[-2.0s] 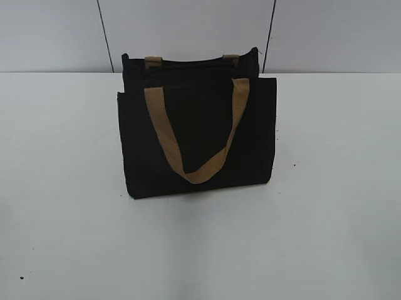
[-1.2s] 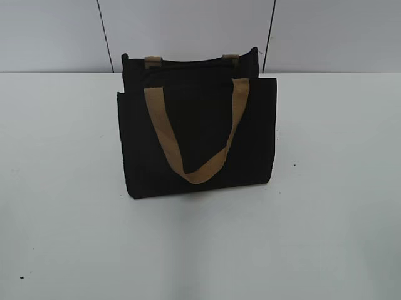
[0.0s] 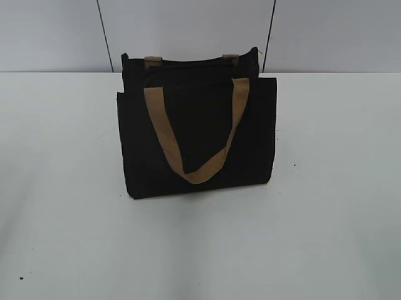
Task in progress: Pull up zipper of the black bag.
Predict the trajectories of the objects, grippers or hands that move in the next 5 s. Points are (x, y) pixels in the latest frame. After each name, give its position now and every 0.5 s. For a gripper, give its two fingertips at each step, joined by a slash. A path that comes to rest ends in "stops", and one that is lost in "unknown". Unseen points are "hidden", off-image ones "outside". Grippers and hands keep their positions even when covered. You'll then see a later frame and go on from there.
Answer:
robot's left gripper: outside (4, 70)/(28, 78) (48, 92)/(64, 107) (87, 118)/(96, 134) (120, 119)/(127, 137) (133, 120)/(140, 138) (140, 129)/(147, 146) (147, 131)/(147, 132) (132, 109)/(132, 109) (133, 108)/(133, 109) (132, 105)/(132, 105)
robot's right gripper: outside outside outside outside outside outside outside outside outside (366, 39)/(382, 32) outside

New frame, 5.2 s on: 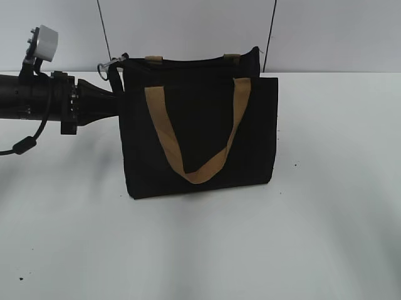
robot's left gripper: (132, 105)/(132, 105) (132, 105)/(132, 105) (132, 104)/(132, 105) (133, 103)/(133, 104) (132, 98)/(132, 99) (131, 97)/(132, 98) (128, 98)/(129, 99) (128, 99)/(129, 99) (127, 104)/(128, 104) (125, 115)/(126, 116) (121, 117)/(122, 118)
robot's right gripper: outside (101, 25)/(112, 14) (86, 49)/(93, 36) (85, 59)/(93, 47) (92, 67)/(98, 56) (96, 67)/(97, 64) (97, 64)/(99, 62) (94, 60)/(96, 58) (96, 59)/(97, 58) (92, 40)/(92, 40) (103, 45)/(103, 45)

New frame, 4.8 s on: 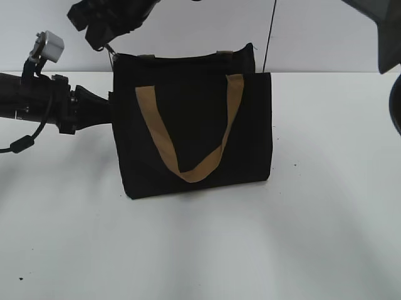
black tote bag with tan handles: (192, 122) (194, 123) (192, 119) (192, 113) (196, 109) (198, 119) stops
robot's left gripper: (125, 116)/(126, 116) (98, 110)/(98, 110) (81, 119)/(81, 119) (78, 120)/(79, 120) (81, 112)/(81, 113) (62, 66)/(77, 75) outside outside outside stops
robot's right gripper: (93, 41)/(93, 41) (116, 43)/(116, 43) (152, 45)/(152, 45) (205, 29)/(205, 29) (220, 25)/(222, 24) outside outside outside outside outside outside

